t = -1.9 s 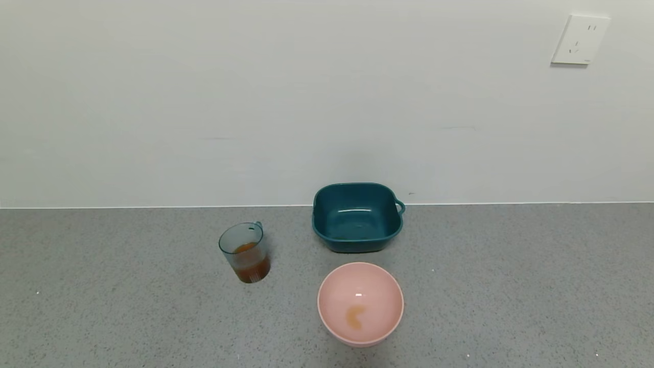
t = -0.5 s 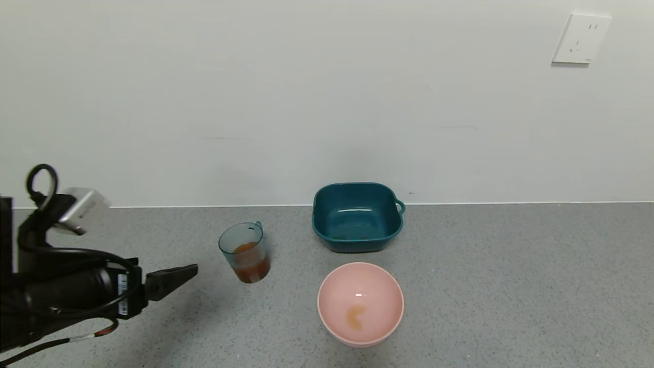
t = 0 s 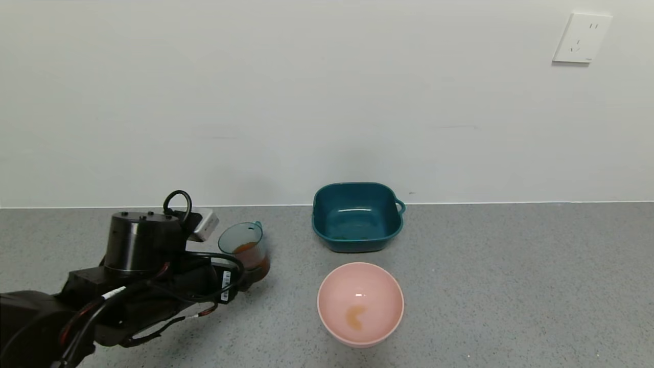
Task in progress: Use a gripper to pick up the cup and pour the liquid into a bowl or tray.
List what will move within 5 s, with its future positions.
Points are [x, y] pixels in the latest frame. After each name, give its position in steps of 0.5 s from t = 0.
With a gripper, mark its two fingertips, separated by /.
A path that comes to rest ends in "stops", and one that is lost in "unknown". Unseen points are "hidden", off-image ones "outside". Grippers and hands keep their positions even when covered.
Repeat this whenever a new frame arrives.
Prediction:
translucent blue cup: [245, 252] [245, 252] [246, 252] [247, 251] [248, 250] [247, 243] [253, 214] [258, 186] [279, 181] [293, 178] [298, 172]
robot's left gripper: [206, 260]/[255, 268] [213, 263]/[261, 268] [222, 254]/[268, 257] [224, 250]/[268, 252] [229, 249]/[263, 251] [225, 244]/[258, 247] [220, 211]/[254, 217] [237, 177]/[270, 186] [261, 171]/[292, 184] [277, 172]/[304, 192] [283, 159]/[306, 183]

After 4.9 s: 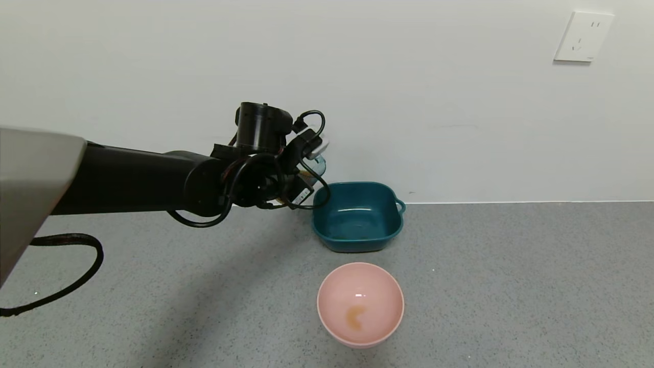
translucent blue cup: [298, 174] [298, 162] [305, 157] [318, 168] [324, 179] [324, 184] [320, 178] [318, 170] [310, 159] [286, 168] [255, 185]
robot's left gripper: [282, 161]/[306, 185] [282, 147]/[301, 175] [290, 138]/[304, 169] [305, 148]/[315, 179] [311, 156]/[313, 187] [312, 162]/[310, 193] [314, 153]/[304, 182] [320, 150]/[306, 178] [310, 129]/[306, 161] [275, 144]/[286, 176] [215, 165]/[245, 192]

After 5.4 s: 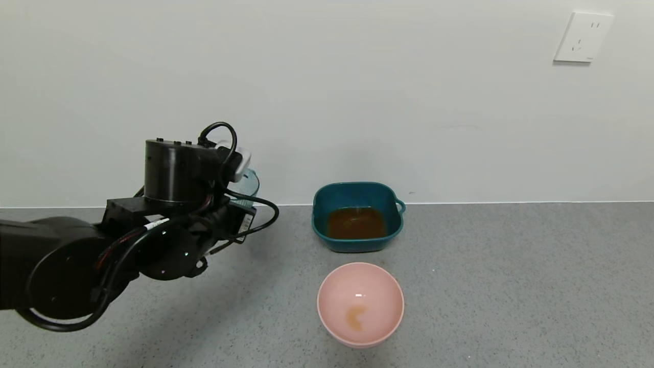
translucent blue cup: [230, 199] [219, 224] [215, 240] [218, 258] [223, 268] stops
robot's left gripper: [203, 192]/[244, 206] [197, 224]/[240, 229] [194, 242]/[234, 243] [198, 260]/[237, 260] [197, 264]/[244, 264] [193, 263]/[243, 264] [165, 259]/[224, 263] [96, 293]/[171, 301] [14, 342]/[104, 352] outside outside

